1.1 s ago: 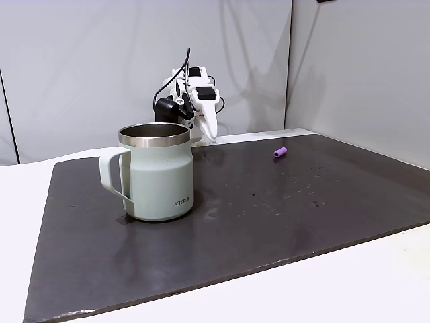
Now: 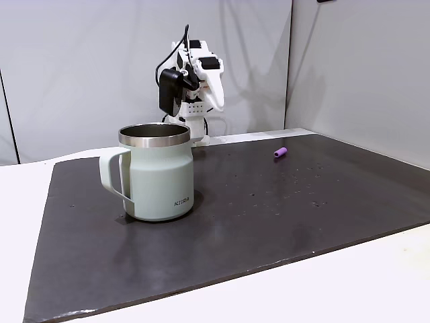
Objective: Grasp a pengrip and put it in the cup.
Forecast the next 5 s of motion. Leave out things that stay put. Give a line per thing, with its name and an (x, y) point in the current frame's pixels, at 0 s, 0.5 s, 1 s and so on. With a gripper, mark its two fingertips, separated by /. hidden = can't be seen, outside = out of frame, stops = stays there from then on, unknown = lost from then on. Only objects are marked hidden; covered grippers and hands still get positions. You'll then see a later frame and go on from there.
purple pen grip: (280, 152) (280, 152) (280, 152) (280, 152) (280, 152) (280, 152) (280, 152) (280, 152) (278, 148) (275, 132) (254, 101)
white robot gripper: (222, 110)/(220, 110) (248, 95)/(245, 94) (273, 109)/(269, 109) (288, 127)/(277, 126) (298, 143)/(276, 141) (294, 147)/(274, 144) (289, 157)/(272, 153) (286, 157)/(273, 153) (281, 152)/(274, 149) (277, 135)/(271, 134) (255, 104)/(251, 103)

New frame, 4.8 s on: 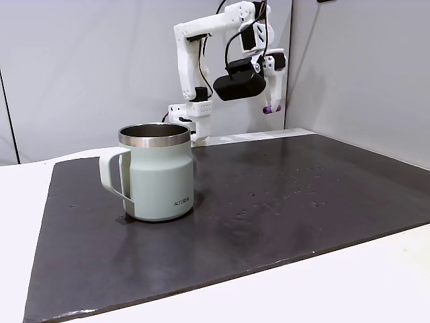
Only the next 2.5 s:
purple pen grip: (271, 109) (228, 90) (186, 88) (163, 80) (142, 63) (143, 63)
white robot gripper: (273, 112)/(269, 111) (228, 92)/(225, 92) (183, 88)/(185, 92) (158, 79)/(161, 85) (135, 60)/(138, 70) (137, 57)/(139, 70)

